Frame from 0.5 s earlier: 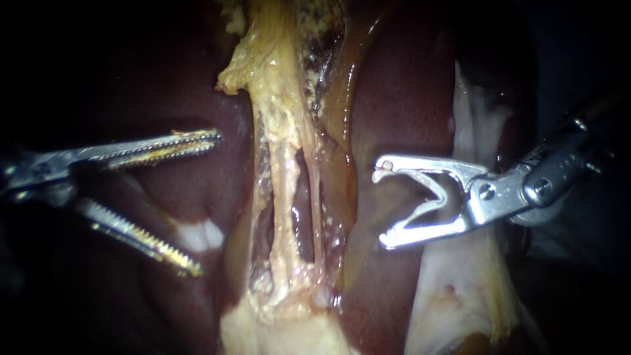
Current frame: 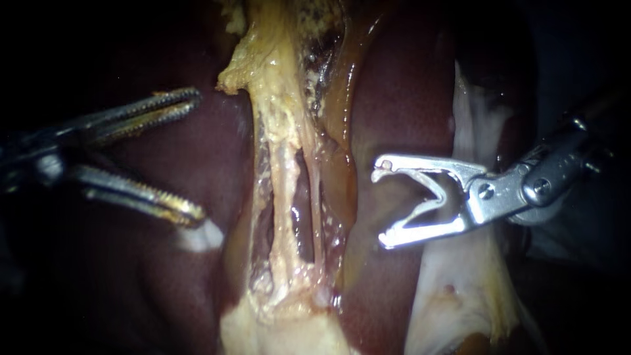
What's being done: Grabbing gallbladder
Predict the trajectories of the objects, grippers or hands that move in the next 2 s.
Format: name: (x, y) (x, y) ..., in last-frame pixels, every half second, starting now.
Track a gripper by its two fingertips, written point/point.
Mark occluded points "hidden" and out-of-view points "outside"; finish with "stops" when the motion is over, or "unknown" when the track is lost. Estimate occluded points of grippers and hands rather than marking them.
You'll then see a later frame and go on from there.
left gripper: (199, 96)/(203, 217) (230, 40)/(247, 121) (246, 32)/(273, 83) (247, 37)/(274, 77) (251, 50)/(265, 63)

